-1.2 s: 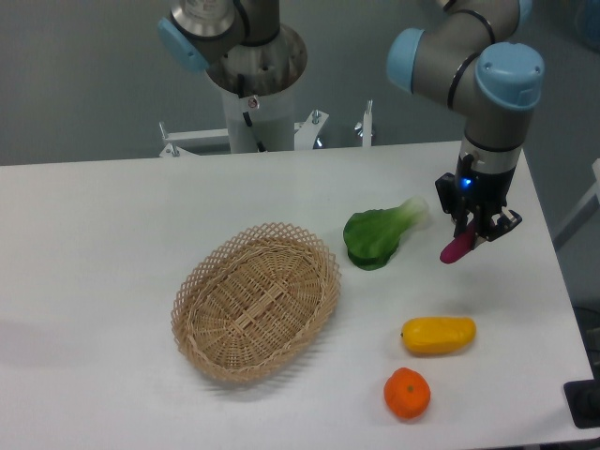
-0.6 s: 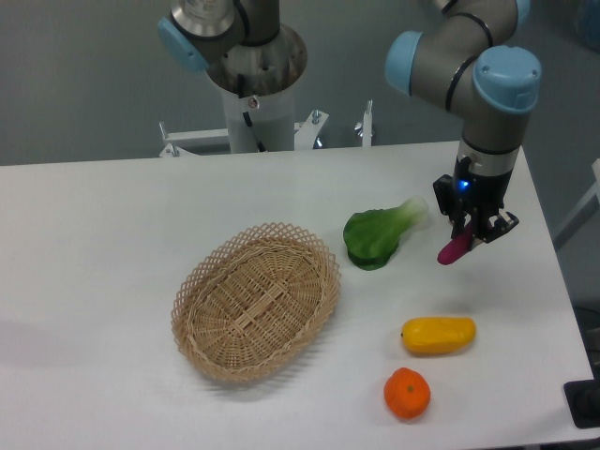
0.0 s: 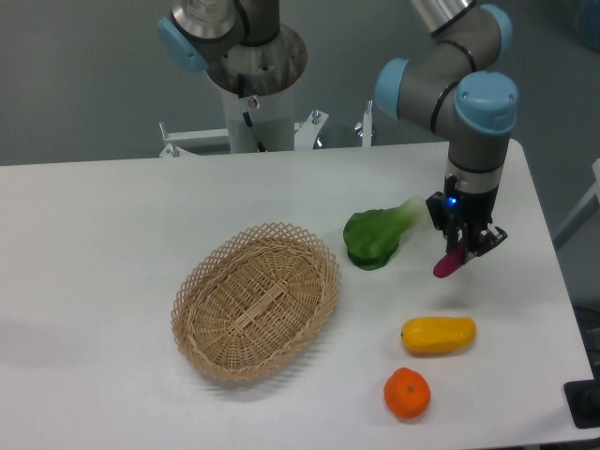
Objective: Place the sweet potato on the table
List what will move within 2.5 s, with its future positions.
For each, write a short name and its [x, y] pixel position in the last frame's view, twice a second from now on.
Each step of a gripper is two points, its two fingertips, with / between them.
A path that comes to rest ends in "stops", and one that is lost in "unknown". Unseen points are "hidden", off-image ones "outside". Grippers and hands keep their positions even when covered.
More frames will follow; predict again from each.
purple sweet potato: [453, 261] [459, 264] [458, 252] stops
gripper: [463, 258]/[454, 251] [475, 268]/[466, 262] [465, 251]/[456, 243] [490, 252]/[448, 228] [547, 234]/[496, 214] [585, 176]/[536, 150]

